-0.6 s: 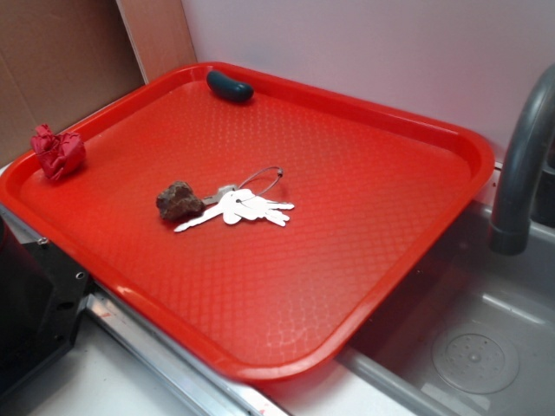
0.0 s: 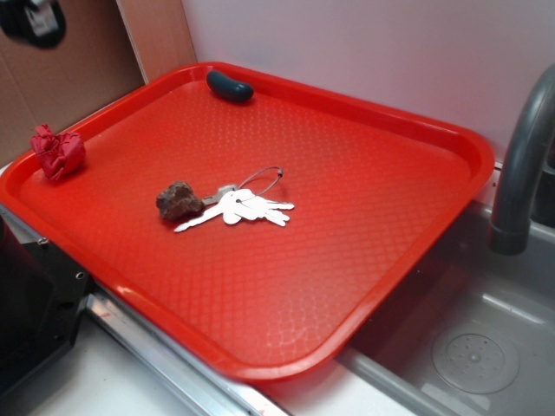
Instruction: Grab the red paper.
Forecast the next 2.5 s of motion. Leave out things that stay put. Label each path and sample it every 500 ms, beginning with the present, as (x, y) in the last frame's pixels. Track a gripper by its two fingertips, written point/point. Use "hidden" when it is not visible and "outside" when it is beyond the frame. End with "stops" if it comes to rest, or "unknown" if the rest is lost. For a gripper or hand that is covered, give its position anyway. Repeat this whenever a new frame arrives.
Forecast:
crumpled red paper: (58, 153) (58, 153) (57, 153) (54, 154) (68, 143) (82, 132)
robot's right gripper: outside/(38, 34) outside/(54, 102) (38, 133)/(101, 135) (43, 155)/(100, 158) (70, 158)/(109, 162) (98, 112)/(131, 117)

